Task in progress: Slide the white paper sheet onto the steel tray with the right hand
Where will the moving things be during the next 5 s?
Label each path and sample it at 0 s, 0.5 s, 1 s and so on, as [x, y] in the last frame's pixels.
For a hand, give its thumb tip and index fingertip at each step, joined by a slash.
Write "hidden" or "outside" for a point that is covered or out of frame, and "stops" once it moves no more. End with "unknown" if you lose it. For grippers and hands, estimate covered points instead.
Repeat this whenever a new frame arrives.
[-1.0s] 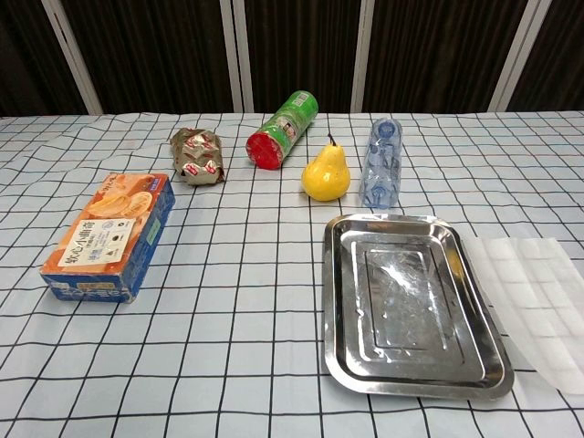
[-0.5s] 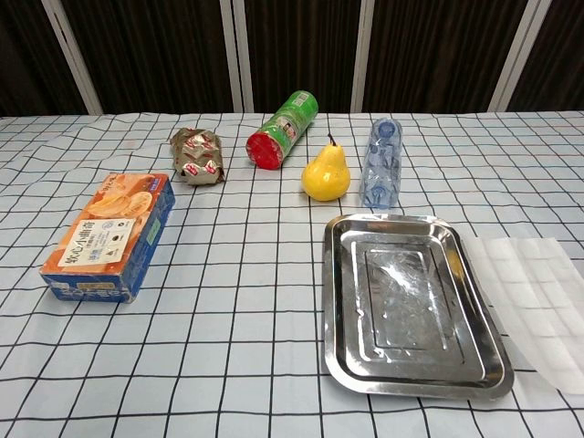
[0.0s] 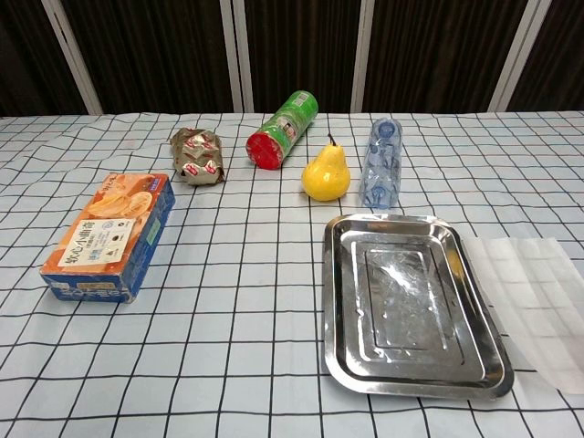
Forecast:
white paper sheet: [547, 311] [547, 311] [547, 311] [547, 311] [545, 310] [540, 306] [530, 296] [535, 297] [521, 280] [440, 195] [391, 201]
right robot hand: outside outside outside outside outside outside [582, 358]/[576, 335] outside [582, 323]/[582, 312] [519, 174]/[522, 165] [480, 171]/[484, 164]

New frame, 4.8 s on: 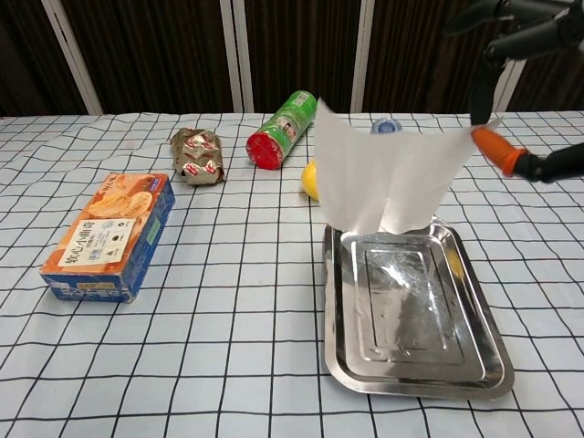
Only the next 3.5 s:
white paper sheet: [381, 174] [406, 240] [425, 302] [420, 303] [417, 302] [419, 302] [423, 305] [425, 307]
right robot hand: [474, 131]/[478, 123] [491, 231]/[493, 224] [504, 326]/[505, 319] [490, 335]/[491, 328] [483, 342]/[468, 323] [489, 348]/[442, 284] [507, 367]/[446, 256] [543, 356]/[479, 233]

